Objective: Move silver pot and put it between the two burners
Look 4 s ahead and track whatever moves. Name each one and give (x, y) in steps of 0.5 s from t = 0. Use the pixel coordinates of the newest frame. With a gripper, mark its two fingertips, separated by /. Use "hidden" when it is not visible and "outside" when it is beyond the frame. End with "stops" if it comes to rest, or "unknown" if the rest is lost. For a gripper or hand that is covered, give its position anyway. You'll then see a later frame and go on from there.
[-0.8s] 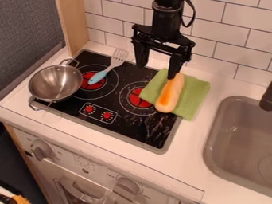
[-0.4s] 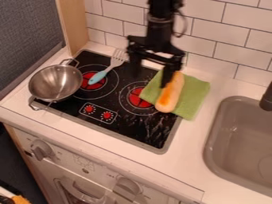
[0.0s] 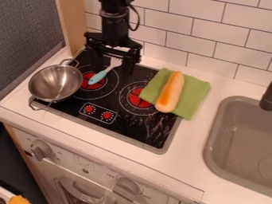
silver pot: (56, 84) (56, 84) (56, 84) (56, 84) (57, 82) (59, 84) (71, 79) (108, 64) (122, 69)
black robot gripper: (97, 69)/(126, 78) (83, 72)/(111, 80) (73, 77)/(100, 84) (70, 84)/(96, 89) (74, 90)/(89, 94) (77, 89)/(85, 92) (88, 78)/(95, 81) (122, 64)/(129, 67) (138, 71)/(145, 74)

